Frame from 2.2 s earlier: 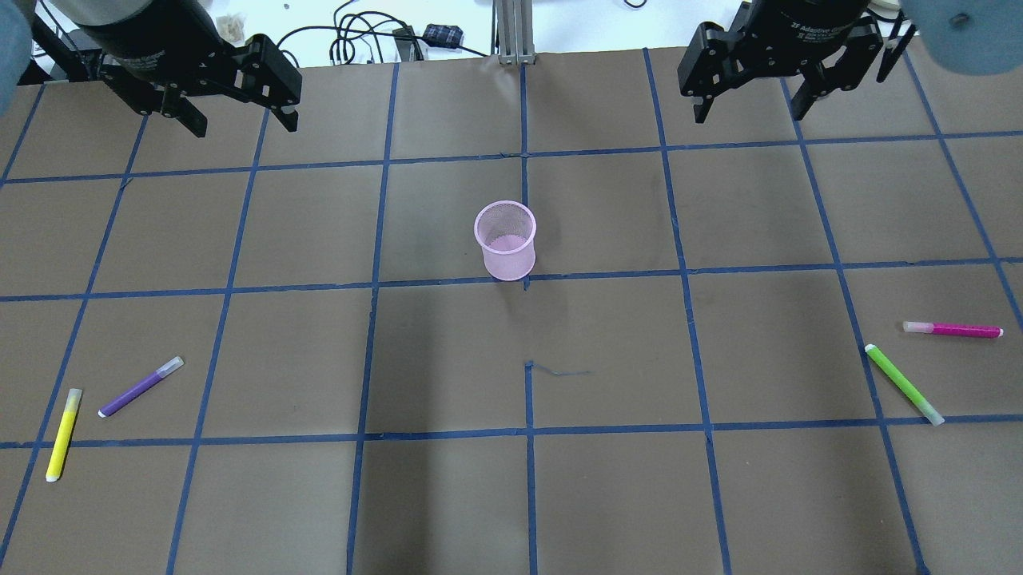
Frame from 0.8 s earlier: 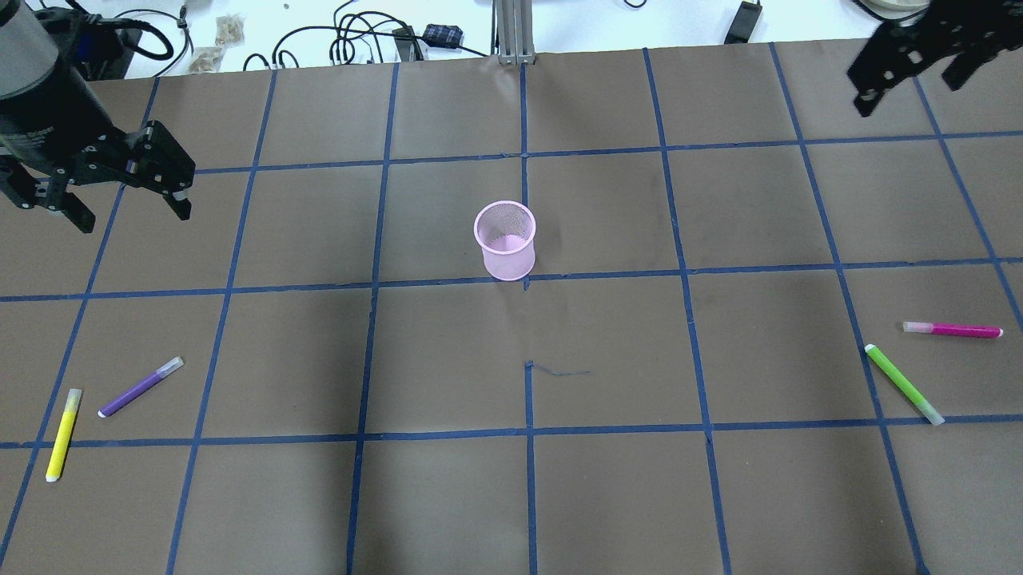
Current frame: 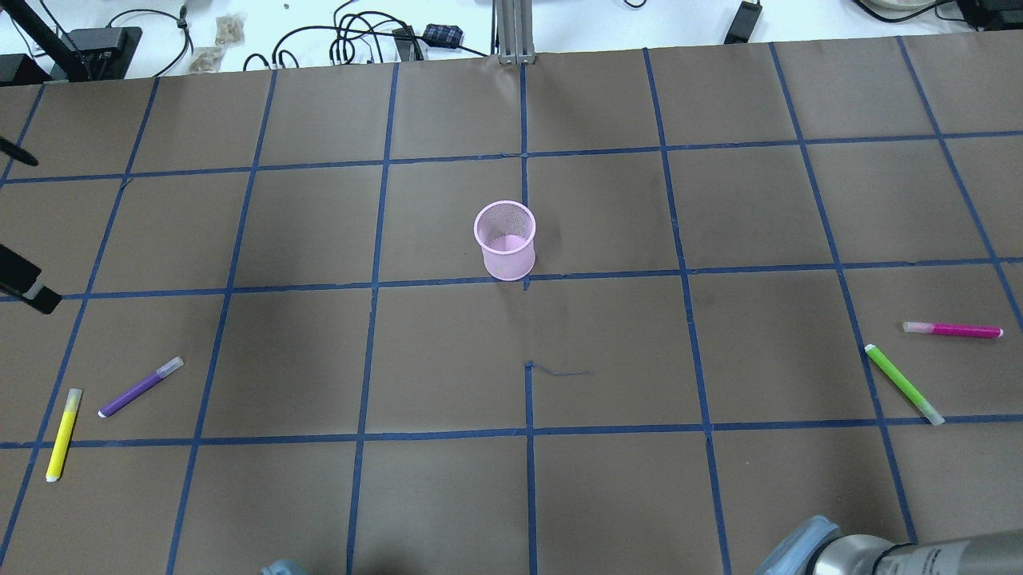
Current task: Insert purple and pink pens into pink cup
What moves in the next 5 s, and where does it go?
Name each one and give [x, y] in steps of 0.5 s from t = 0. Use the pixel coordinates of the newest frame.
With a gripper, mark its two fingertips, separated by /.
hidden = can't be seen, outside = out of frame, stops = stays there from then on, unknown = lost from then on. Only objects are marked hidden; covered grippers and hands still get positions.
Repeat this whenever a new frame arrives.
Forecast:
purple pen: [141, 388] [141, 388] [141, 388] [141, 388] [141, 388] [141, 388] [138, 384] [132, 376] [120, 368] [100, 354] [87, 338]
pink pen: [953, 331] [953, 331] [953, 331] [953, 331] [953, 331] [953, 331] [953, 331] [957, 334] [970, 330] [956, 278] [890, 222]
robot's left gripper: [9, 300]/[67, 308] [19, 367]/[55, 386] [58, 383]/[91, 405] [84, 376]/[115, 404] [104, 380]/[129, 413] [109, 390]/[131, 418] [122, 400]/[130, 411] [122, 401]/[127, 407] [106, 392]/[111, 398] [84, 381]/[90, 388] [66, 362]/[72, 369]
robot's right gripper: outside outside outside outside [1017, 346]/[1007, 292] [1007, 349]/[997, 300] [997, 346]/[990, 312] [995, 341]/[991, 324] [1012, 337]/[1009, 325] outside/[1021, 256] [911, 216]/[908, 203]

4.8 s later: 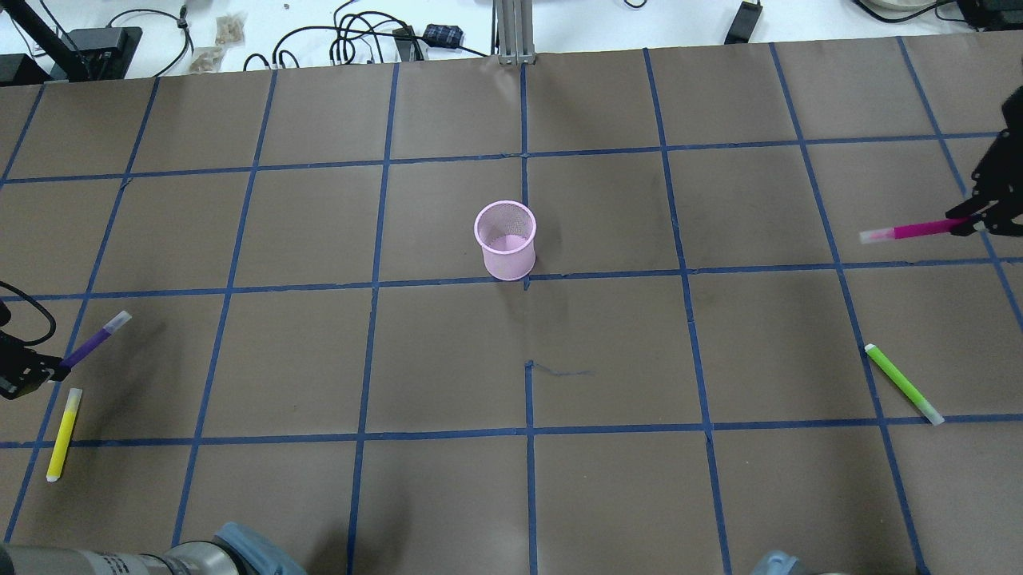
purple pen: [90, 345] [79, 321] [54, 281] [53, 274] [51, 268] [49, 263] [51, 256] [54, 247] [126, 225] [252, 207] hidden
pink pen: [922, 228] [817, 205] [638, 161] [581, 192] [555, 202] [543, 203] [531, 216] [515, 234] [513, 236] [513, 236] hidden
robot's left gripper: [73, 372]/[78, 379] [50, 341]/[56, 349] [28, 308]/[35, 316] [22, 297]/[30, 306] [25, 295]/[33, 303] [18, 289]/[26, 298] [16, 281]/[24, 289] [17, 275]/[26, 283] [78, 244]/[89, 253] [215, 216]/[224, 227] [319, 222]/[324, 235]
robot's right gripper: [970, 229]/[966, 216] [805, 192]/[804, 180] [661, 159]/[662, 148] [588, 196]/[589, 186] [573, 208]/[574, 198] [564, 201]/[565, 191] [561, 215]/[565, 179] [575, 187]/[583, 136] [719, 119]/[741, 61] [765, 142]/[823, 89] [734, 132]/[825, 119]

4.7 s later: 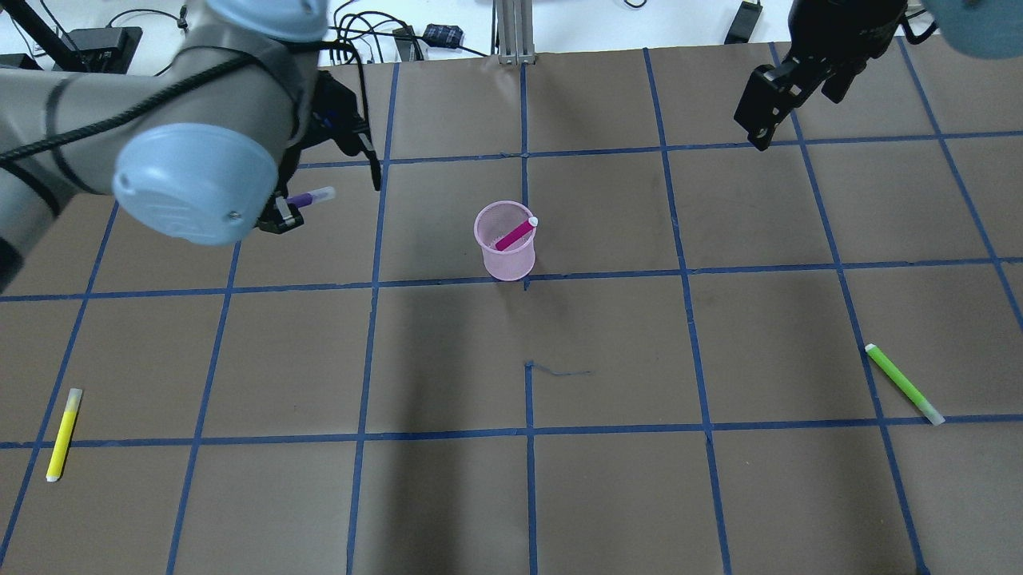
purple pen: [296, 201] hidden hidden hidden hidden hidden [485, 217] [488, 218] [489, 221] [493, 224] [499, 225]
robot's left gripper: [265, 217]/[273, 229] [332, 222]/[336, 235] [365, 213]/[366, 227] [403, 207]/[401, 221] [440, 207]/[436, 221] [456, 205]/[451, 217] [462, 204]/[458, 216] [465, 203]/[462, 215] [467, 207]/[463, 219] [472, 217]/[468, 229] [485, 201]/[469, 248]
robot's right gripper: [757, 141]/[833, 103] [720, 131]/[812, 124] [705, 130]/[795, 126] [702, 123]/[790, 118] [699, 112]/[786, 108] stops

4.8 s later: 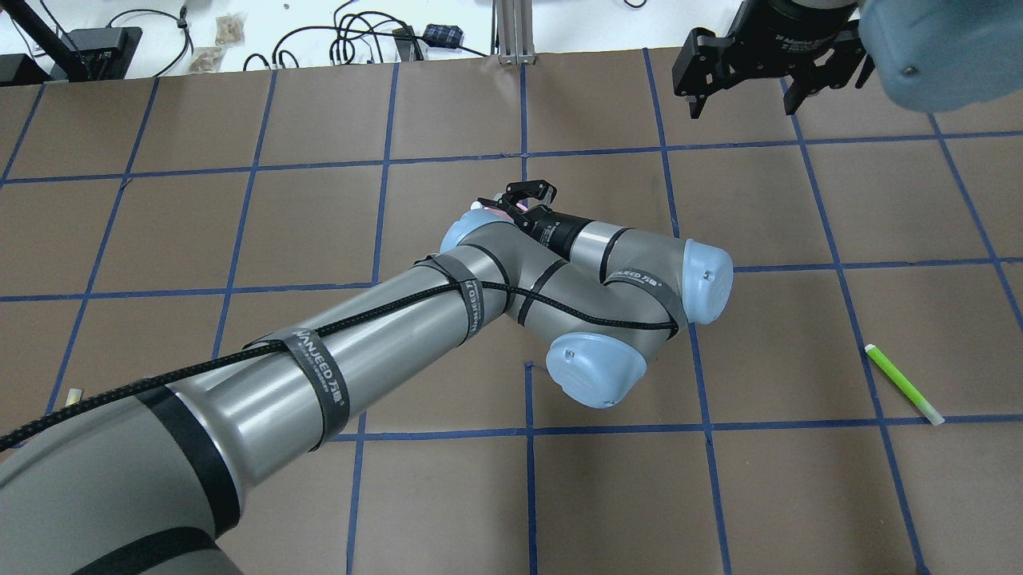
robot's left gripper: [479, 209]/[469, 238] [486, 197]/[469, 250] [485, 207]/[470, 258] [481, 218]/[471, 254] [481, 222]/[473, 251] [484, 212]/[471, 258] [451, 214]/[441, 258] [375, 219]/[375, 266] [267, 184]/[291, 230] [172, 148]/[222, 177] [199, 162]/[267, 164]
robot's right gripper: [698, 111]/[786, 107] [697, 112]/[785, 108] [696, 113]/[783, 108] [696, 114]/[783, 109] [695, 114]/[782, 109] [694, 114]/[782, 110] [696, 114]/[783, 109] [695, 116]/[782, 111] [692, 128]/[779, 123] stops

